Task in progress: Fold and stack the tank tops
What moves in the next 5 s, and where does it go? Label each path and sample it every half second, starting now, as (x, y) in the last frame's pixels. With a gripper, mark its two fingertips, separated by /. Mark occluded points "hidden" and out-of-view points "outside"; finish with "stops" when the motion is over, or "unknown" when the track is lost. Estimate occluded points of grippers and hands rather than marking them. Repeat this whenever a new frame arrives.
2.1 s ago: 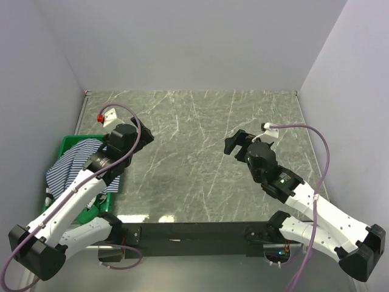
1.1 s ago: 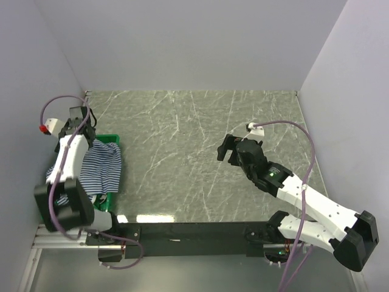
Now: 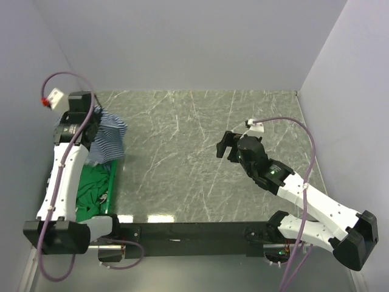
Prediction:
blue and white striped tank top: (97, 135) (135, 136) (173, 136) (179, 136) (179, 136) (181, 135) (185, 133) (195, 133) (211, 134) (218, 137) (219, 140)
robot's left gripper: (91, 119)/(91, 119) (158, 105)/(158, 105) (154, 120)/(167, 111) (140, 145)/(150, 137) (135, 142)/(144, 134) (135, 142)/(144, 134) (139, 143)/(146, 137) (163, 150)/(169, 146) (174, 155)/(180, 150) (177, 156)/(183, 151) (182, 146)/(189, 141)
robot's right gripper: (218, 145)/(237, 147) (230, 132)/(249, 137) (209, 148)/(226, 150) (183, 166)/(195, 168) (174, 164)/(181, 169) (169, 164)/(172, 168) (202, 158)/(202, 158) (219, 116)/(219, 116) (224, 91)/(224, 91) (226, 98)/(226, 98) (228, 102)/(228, 102)

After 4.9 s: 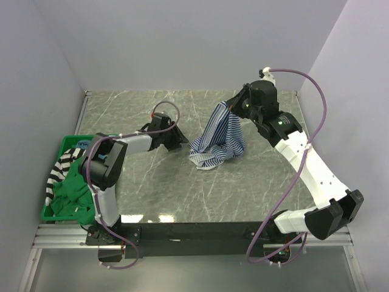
blue and white striped tank top: (219, 139) (220, 141) (220, 142) (220, 143) (219, 143) (219, 103) (240, 90) (215, 136) (216, 146) (220, 145) (222, 145)
robot's left gripper: (181, 146)/(188, 141) (185, 144)/(192, 141) (188, 142)/(194, 141) (190, 142)/(192, 141) (186, 147)/(186, 147) (164, 44)/(164, 44) (154, 72)/(154, 72) (153, 124)/(154, 124) (177, 152)/(182, 150) (175, 154)/(183, 152) (174, 155)/(181, 153)
robot's right gripper: (228, 102)/(228, 102) (231, 105)/(231, 105) (231, 109)/(231, 109) (232, 110)/(232, 110) (236, 109)/(236, 109) (241, 37)/(241, 37) (219, 39)/(219, 39) (222, 155)/(222, 155) (247, 147)/(247, 147) (254, 144)/(254, 144) (261, 142)/(261, 142)

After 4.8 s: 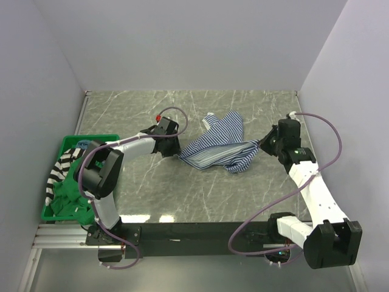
blue and white striped tank top: (221, 145) (222, 145) (222, 145) (214, 114) (199, 100) (199, 114) (194, 87) (193, 98) (194, 122) (194, 133) (195, 134)
robot's left gripper: (173, 154)/(180, 153) (178, 156)/(184, 154) (181, 157)/(184, 156) (177, 120)/(177, 120) (131, 55)/(131, 55) (137, 65)/(137, 65) (145, 25)/(145, 25) (150, 116)/(150, 116) (147, 153)/(153, 148) (165, 153)/(165, 153) (175, 168)/(175, 168)
robot's right gripper: (259, 143)/(259, 143) (261, 144)/(261, 144) (260, 146)/(260, 146) (260, 115)/(260, 115) (273, 69)/(273, 69) (268, 66)/(268, 66) (249, 31)/(249, 31) (241, 124)/(242, 124) (244, 153)/(253, 159) (230, 149)/(235, 152) (235, 159)/(240, 162)

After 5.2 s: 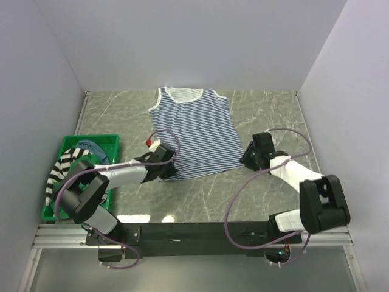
blue and white striped tank top: (196, 135) (195, 145) (193, 145) (194, 145) (201, 160) (199, 166) stops
robot's left gripper: (176, 172)/(176, 172) (175, 197)/(175, 197) (179, 167)/(179, 167) (178, 169)/(178, 169) (186, 186)/(186, 186) (173, 188)/(173, 187) (150, 164)/(153, 161) (146, 145)/(149, 142) (146, 144)/(147, 142) stops
robot's right gripper: (240, 161)/(245, 164) (245, 162)/(250, 165) (235, 152)/(239, 154) (234, 163)/(237, 165) (246, 176)/(249, 180) (249, 172)/(254, 176) (223, 180)/(229, 182) (174, 197)/(179, 196) (165, 213)/(169, 210) (165, 217)/(170, 214) (168, 218)/(169, 218)

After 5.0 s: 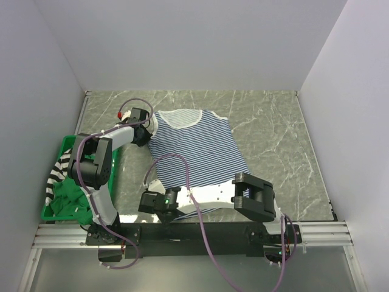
blue and white striped tank top: (199, 166) (199, 166) (199, 166) (199, 166) (199, 166) (191, 166) (192, 166) (196, 166) stops
robot's left gripper: (148, 142)/(148, 142) (148, 142)/(148, 142) (144, 137)/(144, 137) (142, 144)/(148, 139) (148, 139)/(149, 139) (140, 140)/(140, 140) (146, 131)/(146, 131) (167, 125)/(167, 125) (177, 127)/(177, 127) (176, 125)/(181, 122) (164, 124)/(164, 124)
robot's right gripper: (168, 218)/(169, 217) (171, 215)/(171, 215) (168, 214)/(168, 214) (167, 214)/(167, 214) (167, 213)/(167, 213) (155, 209)/(155, 209) (171, 201)/(171, 201) (189, 202)/(189, 202) (197, 205)/(197, 205) (197, 202)/(203, 202) (178, 197)/(182, 196)

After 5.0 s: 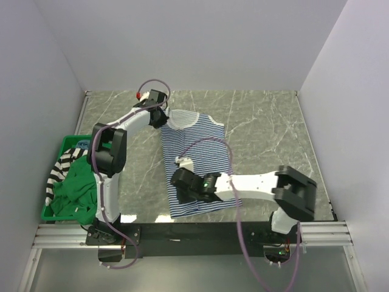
blue and white striped tank top: (198, 165) (192, 160) (191, 160) (191, 160) (189, 160) (176, 159) stops
robot's left gripper: (164, 124)/(164, 124) (159, 119)/(160, 118) (141, 100)/(146, 96) (160, 125)/(167, 121) (158, 123)/(164, 119) (144, 103)/(151, 98) (161, 111)/(168, 108) (189, 182)/(197, 183) (194, 199)/(202, 201) (195, 202)/(203, 204) (194, 209)/(200, 211)
robot's right gripper: (178, 197)/(181, 196) (154, 198)/(157, 197) (147, 171)/(152, 169) (172, 180)/(181, 176) (170, 198)/(178, 193) (144, 186)/(153, 183) (194, 128)/(203, 130) (216, 136)/(224, 140) (217, 133)/(222, 136) (219, 133)/(220, 134) (218, 134)/(218, 134)

